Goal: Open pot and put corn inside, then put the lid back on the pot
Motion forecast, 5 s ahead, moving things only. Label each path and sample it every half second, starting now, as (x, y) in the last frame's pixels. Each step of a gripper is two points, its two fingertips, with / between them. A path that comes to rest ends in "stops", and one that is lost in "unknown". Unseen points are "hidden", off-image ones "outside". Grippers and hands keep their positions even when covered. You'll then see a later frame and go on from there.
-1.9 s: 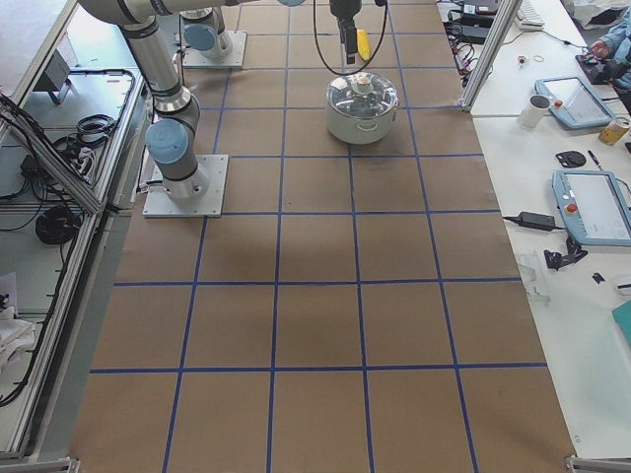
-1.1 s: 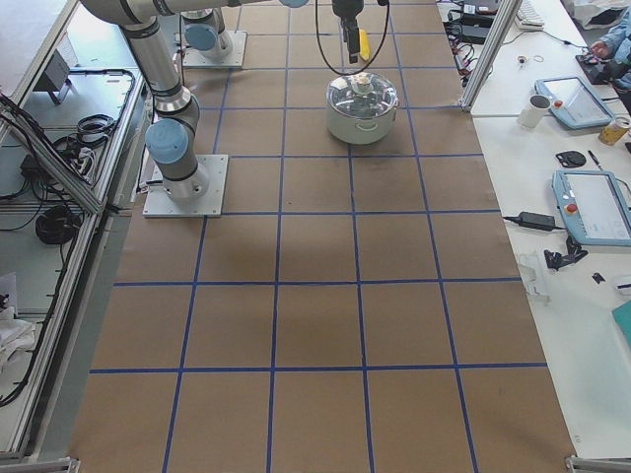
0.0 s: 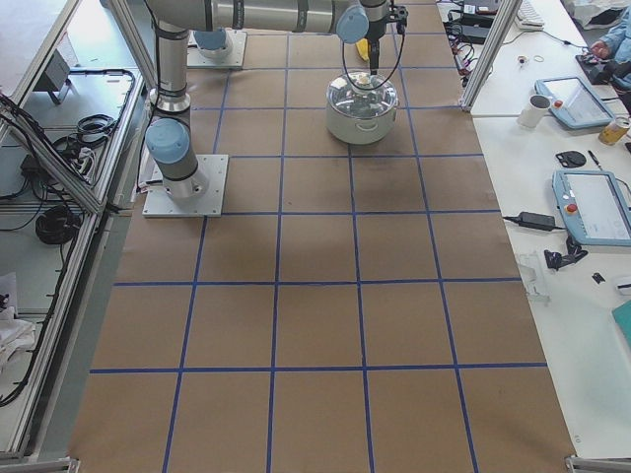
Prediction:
glass pot lid: (362, 94) (362, 94) (362, 94) (363, 91) (364, 88) (363, 96) (360, 123) (357, 143) (355, 152) stops
robot's left gripper: outside (347, 7)/(368, 10) (351, 21)/(371, 24) (357, 28)/(377, 29) (356, 36)/(376, 37) (353, 38)/(372, 40) (357, 40)/(367, 41) (363, 35)/(371, 36) (371, 7)/(379, 5) (379, 2)/outside (387, 19)/(395, 16)
robot's right gripper: (373, 56)/(374, 75) (368, 72)/(368, 89) (366, 75)/(366, 92) (365, 79)/(365, 91) (367, 78)/(367, 88) (370, 70)/(371, 80) (369, 92)/(373, 103) (358, 131)/(364, 144) (358, 136)/(364, 149) stops

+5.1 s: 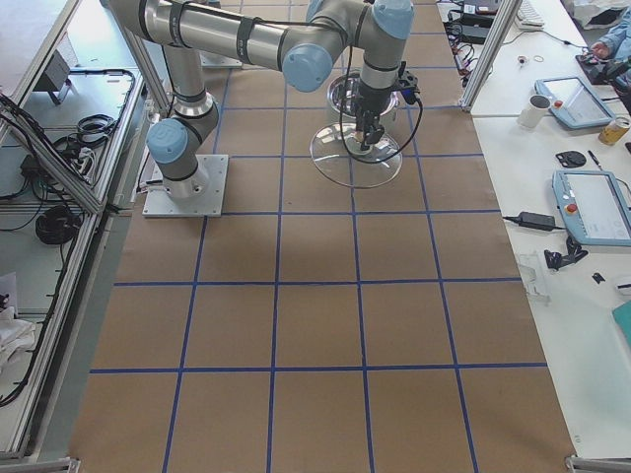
glass pot lid: (356, 156) (356, 156) (356, 156) (356, 156) (356, 156) (356, 154) (358, 144) (362, 116) (366, 99) (370, 86) (368, 84)
robot's left gripper: (387, 27)/(395, 24) (382, 57)/(390, 54) (372, 78)/(380, 76) (369, 83)/(378, 81) (363, 76)/(384, 71) (364, 64)/(384, 61) (366, 43)/(379, 47) (367, 5)/(374, 12) outside outside outside/(364, 0)
robot's right gripper: (359, 137)/(365, 150) (359, 136)/(365, 149) (359, 137)/(365, 149) (359, 137)/(365, 150) (359, 137)/(365, 150) (359, 137)/(365, 150) (361, 127)/(367, 140) (364, 101)/(368, 113) (373, 80)/(375, 91) (376, 70)/(377, 80) (371, 72)/(371, 82)

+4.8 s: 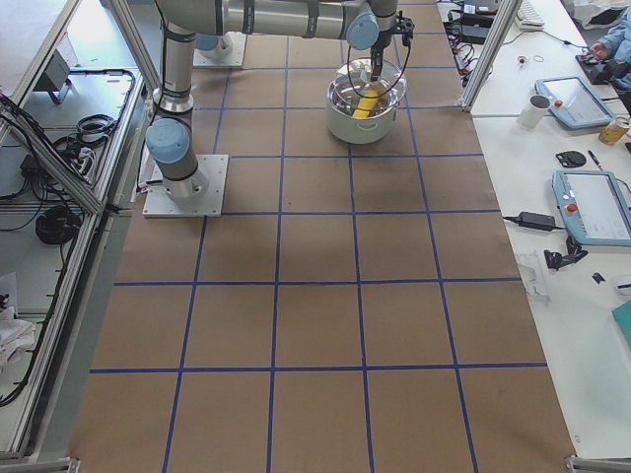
glass pot lid: (370, 83) (366, 86) (363, 88) (362, 90) stops
robot's left gripper: outside outside/(362, 1) outside outside outside outside stops
robot's right gripper: (374, 70)/(374, 80) (368, 72)/(368, 83) (366, 74)/(366, 85) (365, 76)/(366, 86) (364, 78)/(365, 88) (364, 78)/(365, 88) (365, 78)/(366, 88) (365, 79)/(365, 89) (367, 74)/(368, 90) (376, 63)/(378, 83) (361, 54)/(364, 74)

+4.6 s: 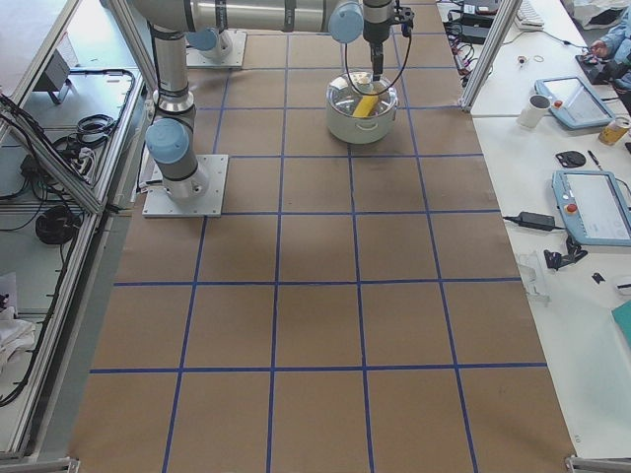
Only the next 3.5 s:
robot's right gripper: (374, 60)/(376, 80) (357, 54)/(361, 74) (351, 50)/(356, 69) stops

